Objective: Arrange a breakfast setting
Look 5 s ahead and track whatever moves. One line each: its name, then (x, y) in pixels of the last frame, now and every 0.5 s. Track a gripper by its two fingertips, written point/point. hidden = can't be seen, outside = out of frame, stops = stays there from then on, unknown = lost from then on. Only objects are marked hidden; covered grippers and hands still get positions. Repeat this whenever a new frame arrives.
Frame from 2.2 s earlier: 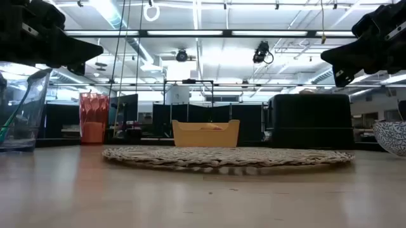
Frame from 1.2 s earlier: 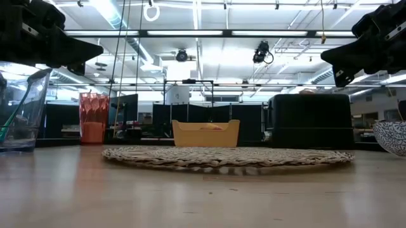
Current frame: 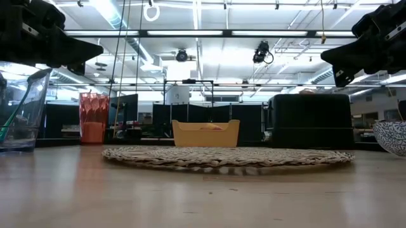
robot's left gripper: (103, 52)/(103, 51) (101, 23)/(100, 22) (127, 14)/(127, 14) (159, 10)/(159, 7) (174, 13)/(174, 9) (171, 48)/(173, 46) (176, 79)/(181, 75) (149, 79)/(156, 78) (108, 85)/(116, 87) (98, 87)/(106, 89) (98, 96)/(106, 98)
robot's right gripper: (321, 57)/(320, 58) (321, 57)/(320, 58) (321, 56)/(320, 57) (321, 56)/(320, 57) (315, 40)/(315, 41) (302, 35)/(301, 36) (287, 41)/(285, 45) (283, 49)/(281, 55) (282, 54)/(280, 60) stops

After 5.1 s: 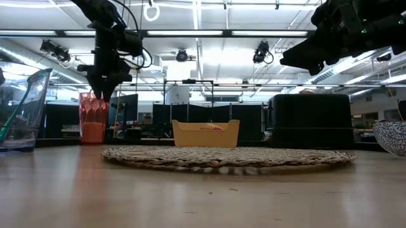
red translucent tumbler: (94, 118) (86, 117) (87, 107) (125, 96) (163, 85) (196, 76) (206, 76) (222, 79) (247, 88) (255, 100) (253, 109)
robot's left gripper: (98, 96)/(106, 99) (96, 99)/(97, 99) (99, 87)/(100, 87) (137, 55)/(138, 55) (170, 36)/(170, 36) (187, 43)/(187, 43) (199, 45)/(199, 44) (202, 39)/(201, 35) outside (201, 5)/outside (200, 3)/outside
robot's right gripper: (281, 56)/(279, 62) (280, 53)/(278, 59) (279, 48)/(277, 54) (274, 50)/(269, 61) (233, 64)/(231, 74) (213, 84)/(209, 95) (211, 92)/(208, 102) (213, 97)/(211, 104) (245, 104)/(252, 106) (244, 113)/(253, 115) (242, 127)/(251, 128)

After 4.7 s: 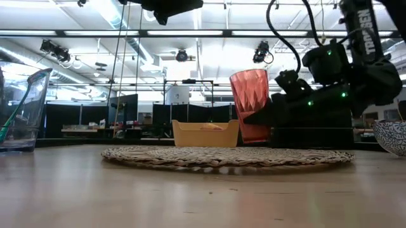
red translucent tumbler: (252, 105) (254, 111) (260, 110) stops
floral patterned bowl: (402, 138) (402, 138) (402, 138) (402, 138) (402, 138) (402, 138) (402, 138) (402, 138) (402, 138) (400, 137) (392, 122)
robot's left gripper: (202, 4)/outside (199, 4)/outside (198, 15)/(198, 8) (195, 25)/(194, 19) (190, 38)/(189, 32) (179, 63)/(178, 58) (180, 65)/(180, 58) (179, 58)/(178, 50) (177, 55)/(175, 47) (178, 55)/(175, 48) (177, 46)/(174, 38)
robot's right gripper: (243, 121)/(251, 122) (242, 126)/(252, 127) (251, 120)/(259, 124) (249, 126)/(256, 129) (264, 133)/(269, 135) (314, 129)/(312, 135) (369, 87)/(372, 102) (401, 129)/(405, 126) outside outside outside

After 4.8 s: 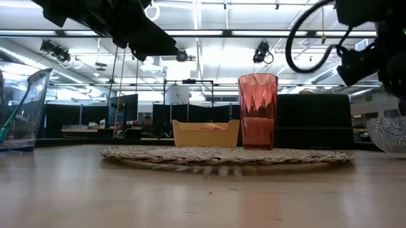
floral patterned bowl: (398, 135) (383, 102) (364, 67) (305, 82) (244, 111) (219, 125) (219, 130) stops
robot's left gripper: (178, 53)/(175, 46) (170, 37)/(166, 29) (166, 29)/(160, 23) (152, 31)/(146, 24) (150, 42)/(146, 38) (141, 35)/(136, 29) (139, 37)/(134, 31) (141, 33)/(135, 27) (138, 19)/(131, 9) (131, 25)/(119, 17) (132, 23)/(120, 15)
robot's right gripper: outside outside outside (351, 58)/(347, 59) (260, 116)/(258, 116) (247, 128)/(245, 127) (252, 127)/(246, 126) (261, 94)/(246, 91) (325, 46)/(307, 52) outside outside

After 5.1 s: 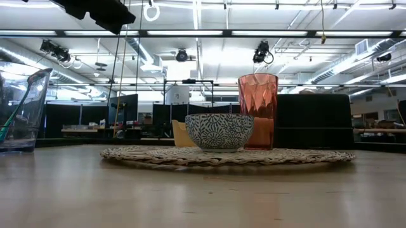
dark green plate: hidden hidden hidden hidden (405, 114) (398, 90) (351, 88) (173, 84) (127, 97) (121, 116) (115, 134)
robot's left gripper: (134, 22)/(122, 13) (136, 21)/(123, 13) (136, 21)/(124, 13) (135, 22)/(122, 14) (122, 21)/(107, 15) (123, 28)/(111, 22) (126, 30)/(116, 25) (125, 26)/(115, 19) (124, 20)/(114, 13) (124, 20)/(114, 12) (126, 3)/outside
robot's right gripper: outside outside outside outside outside outside outside (295, 96)/(292, 95) (175, 132)/(173, 131) (196, 137)/(183, 132) (202, 142)/(188, 138)

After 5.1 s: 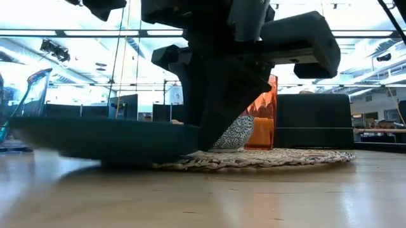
floral patterned bowl: (219, 132) (227, 132) (230, 132) stops
dark green plate: (114, 138) (131, 136) (137, 139) stops
round woven placemat: (228, 157) (236, 156) (240, 156) stops
robot's left gripper: (125, 4)/outside (124, 8)/outside (124, 1)/outside outside (63, 6)/outside (50, 8)/outside (46, 31)/(45, 23) (42, 53)/(38, 43) (43, 67)/(33, 58) (44, 74)/(34, 66) (50, 78)/(42, 72)
robot's right gripper: (202, 147)/(191, 143) (195, 141)/(193, 140) (198, 142)/(193, 140) (204, 119)/(190, 114) (205, 68)/(194, 69) (232, 40)/(220, 43) (261, 44)/(252, 49) (277, 38)/(265, 44) outside/(245, 11) outside outside

